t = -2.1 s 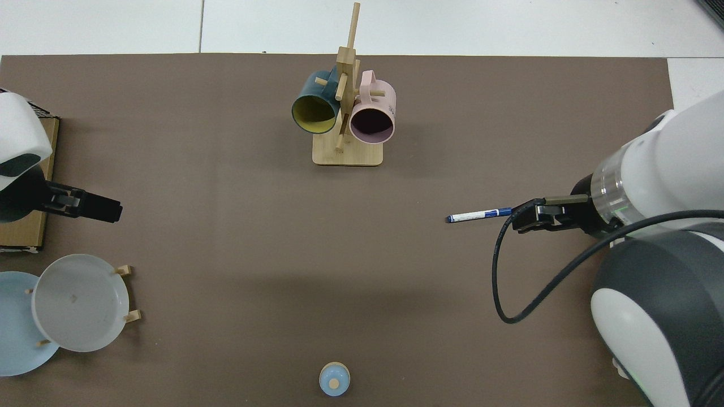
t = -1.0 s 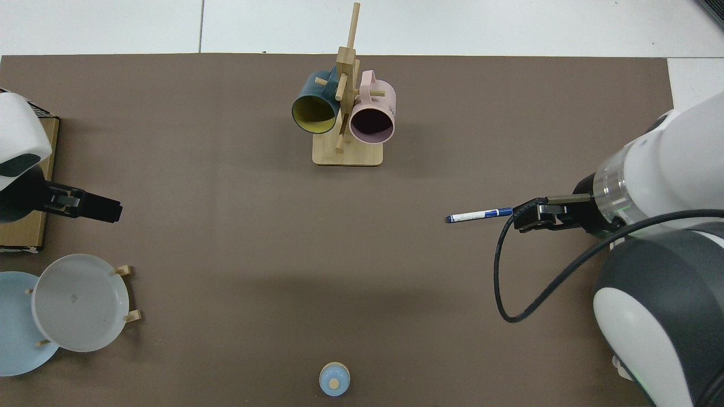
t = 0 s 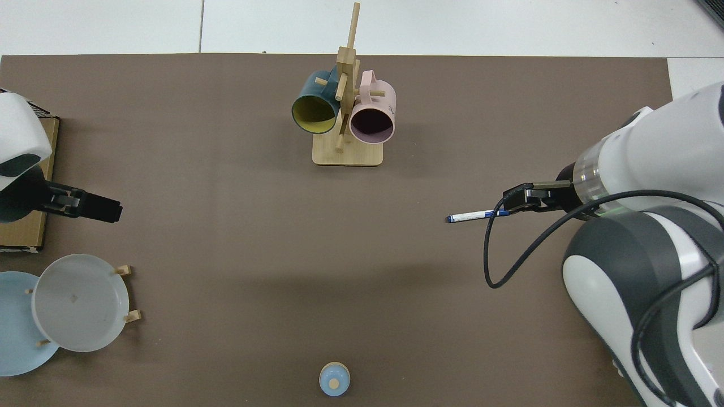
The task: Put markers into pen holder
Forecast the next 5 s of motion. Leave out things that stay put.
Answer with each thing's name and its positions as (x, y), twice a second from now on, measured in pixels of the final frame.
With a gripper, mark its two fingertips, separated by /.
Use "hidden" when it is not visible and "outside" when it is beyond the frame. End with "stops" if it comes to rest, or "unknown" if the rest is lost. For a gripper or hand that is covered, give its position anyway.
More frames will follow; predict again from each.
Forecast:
robot's left gripper: (115, 213)/(53, 201) (115, 213)/(53, 201) (115, 213)/(53, 201) (115, 213)/(53, 201) (115, 213)/(53, 201) (115, 213)/(53, 201) (115, 213)/(53, 201) (115, 213)/(53, 201) (115, 213)/(53, 201) (117, 214)/(55, 201) (135, 212)/(74, 197)
robot's right gripper: (568, 208)/(512, 208) (556, 217)/(510, 195) (537, 227)/(507, 193) (511, 228)/(493, 192) (500, 225)/(487, 189) (493, 227)/(479, 190) (493, 232)/(480, 197) (489, 222)/(482, 204) (488, 216)/(485, 210) (493, 214)/(491, 208) (496, 202)/(494, 195)

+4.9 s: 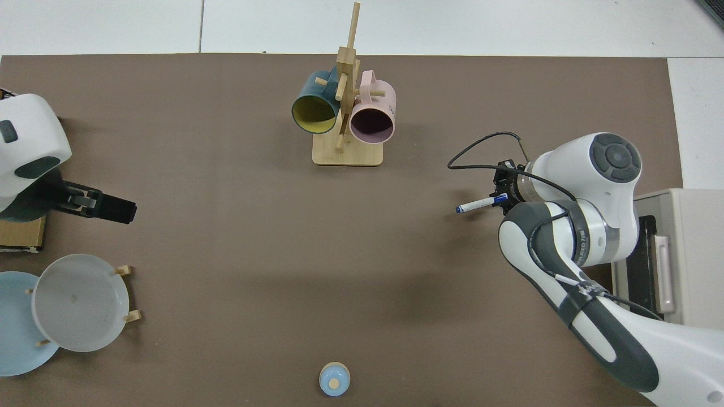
white marker with blue cap: (485, 202) (478, 205) (462, 215) (454, 219) (450, 220) (435, 219) (424, 222) (423, 223) (423, 220) (423, 219) (414, 210)
robot's left gripper: (130, 213)/(69, 198) (188, 216)/(131, 194) (256, 225)/(209, 185) (308, 240)/(269, 193) (359, 237)/(327, 192) (414, 256)/(385, 210) (424, 248)/(398, 208) (424, 244)/(400, 209) (420, 228)/(415, 220) (421, 228)/(415, 219) (410, 219)/(405, 211)
robot's right gripper: (496, 203)/(493, 196) (498, 199)/(494, 192) (465, 214)/(461, 207) (467, 217)/(463, 209) (465, 216)/(460, 209) (450, 216)/(445, 207) (439, 220)/(434, 212) (436, 222)/(431, 214) (439, 218)/(433, 210) (439, 218)/(434, 210) (457, 231)/(430, 193)

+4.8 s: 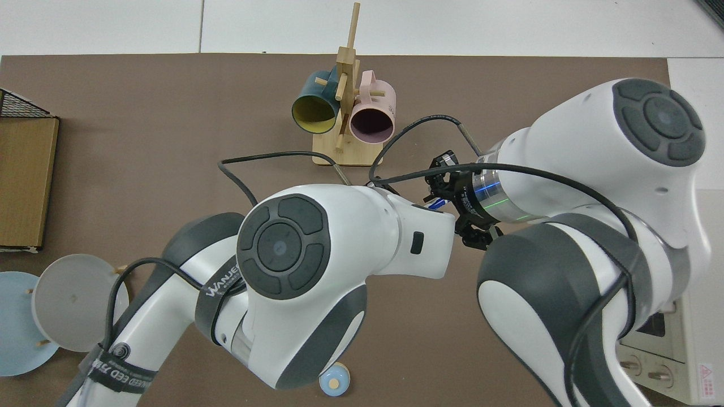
white marker with blue cap: (415, 215) (413, 200) (346, 178) (246, 158) (127, 144) hidden hidden hidden hidden hidden hidden
robot's left gripper: (415, 222)/(409, 213) (399, 214)/(394, 206) (346, 196)/(340, 188) (228, 172)/(221, 164) (91, 148)/(83, 138) outside outside outside outside outside outside
robot's right gripper: (447, 227)/(430, 199) (485, 230)/(444, 192) (530, 233)/(472, 217) (573, 228)/(509, 226) (584, 223)/(521, 224) (577, 227)/(515, 226) (577, 227)/(514, 226) (584, 214)/(520, 213) (599, 211)/(535, 207) (605, 210)/(542, 205) (606, 210)/(542, 205)

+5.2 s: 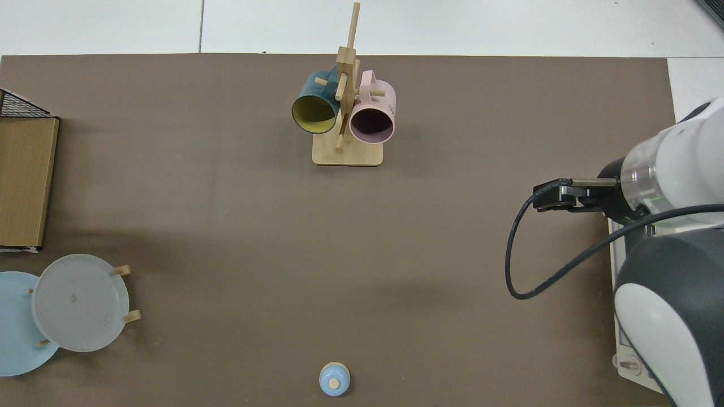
robot's left gripper: outside outside outside outside outside outside outside outside outside outside (17, 225)/outside

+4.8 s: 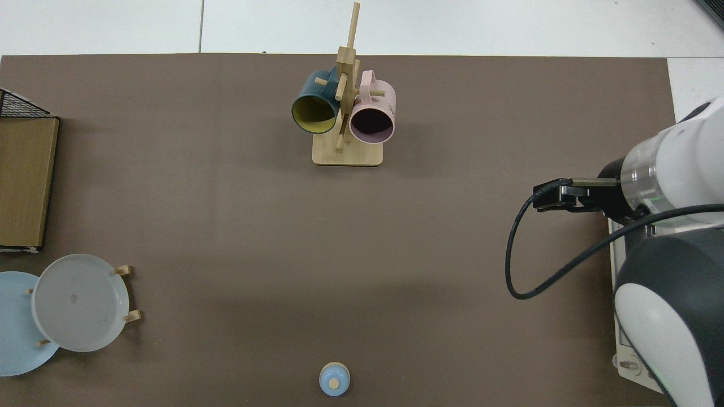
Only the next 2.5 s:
robot's left gripper: outside (54, 223)/outside (82, 214)/(18, 200) (97, 219)/(34, 204) (87, 213)/(23, 200) (91, 203)/(28, 191)

